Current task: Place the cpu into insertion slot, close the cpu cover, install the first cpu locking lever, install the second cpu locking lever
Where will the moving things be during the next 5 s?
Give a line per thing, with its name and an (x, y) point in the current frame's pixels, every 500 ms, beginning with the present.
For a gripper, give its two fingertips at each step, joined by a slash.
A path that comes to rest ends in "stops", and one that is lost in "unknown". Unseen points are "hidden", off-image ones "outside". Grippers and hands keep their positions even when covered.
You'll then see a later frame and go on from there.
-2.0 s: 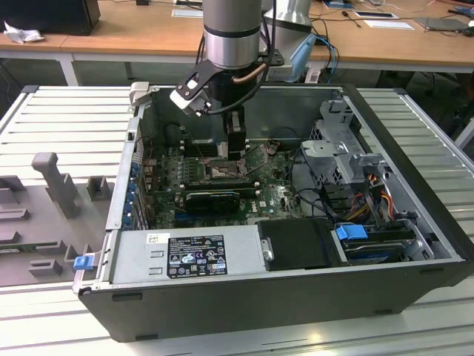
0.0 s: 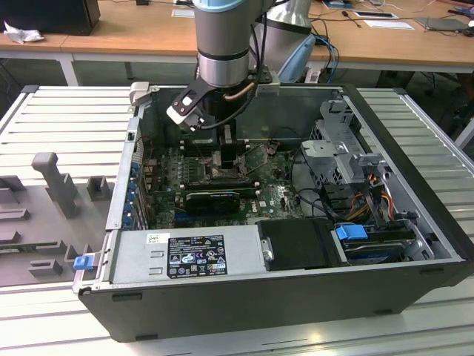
gripper: (227, 169)/(225, 154) (226, 172)/(224, 157) stops

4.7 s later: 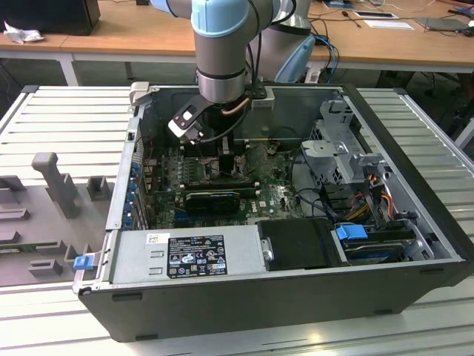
gripper: (226, 176)/(224, 159) (225, 172)/(224, 163) (225, 167)/(225, 166) (225, 166)/(225, 165) (225, 164)/(225, 163) (227, 163)/(227, 162) stops

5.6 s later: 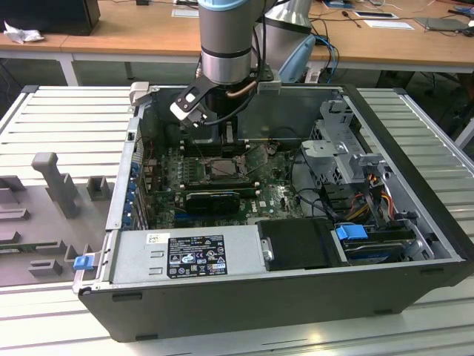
gripper: (228, 158)/(228, 158) (228, 157)/(228, 157) (228, 157)/(228, 157) (228, 157)/(228, 156) (228, 156)/(228, 156) (228, 156)/(228, 155) (228, 153)/(228, 153) (230, 151)/(230, 150) (237, 151)/(237, 151) (240, 151)/(240, 151) (241, 150)/(241, 150)

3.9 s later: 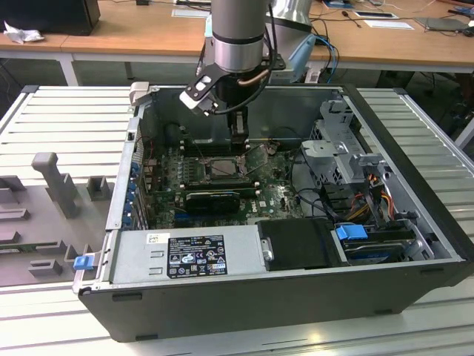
gripper: (237, 151)/(236, 151) (239, 151)/(239, 151) (240, 151)/(240, 150) (245, 150)/(245, 150) (250, 150)/(250, 150) (253, 149)/(253, 149) (262, 149)/(262, 149) (264, 149)/(264, 149) (265, 149)/(264, 149) (268, 149)/(268, 149) (274, 150)/(274, 149)

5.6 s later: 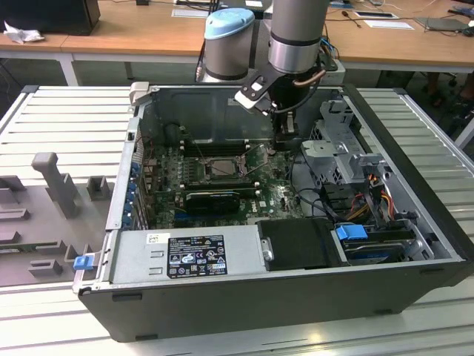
metal CPU socket cover: (254, 159) (253, 158) (252, 158) (251, 158) (250, 157) (247, 156) stops
gripper: (278, 150)/(278, 150) (277, 155)/(277, 154) (274, 156)/(274, 156) (269, 156)/(269, 155) (264, 156)/(264, 156) (262, 156)/(261, 156) stops

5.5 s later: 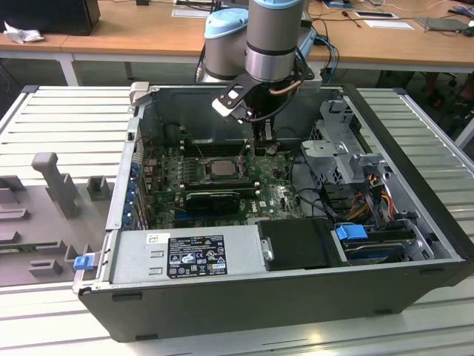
metal CPU socket cover: (244, 156) (244, 156) (244, 156) (243, 156) (243, 156) (243, 156) (242, 156) (242, 156) (241, 156) (239, 157) (230, 163)
gripper: (259, 156)/(259, 156) (258, 156)/(258, 156) (257, 156)/(257, 156) (256, 156)/(256, 156) (256, 156)/(256, 156) (256, 156)/(256, 156) (255, 156)/(255, 156) (255, 156)/(255, 156) (254, 156)/(254, 156) (252, 156)/(252, 156) (248, 156)/(248, 156)

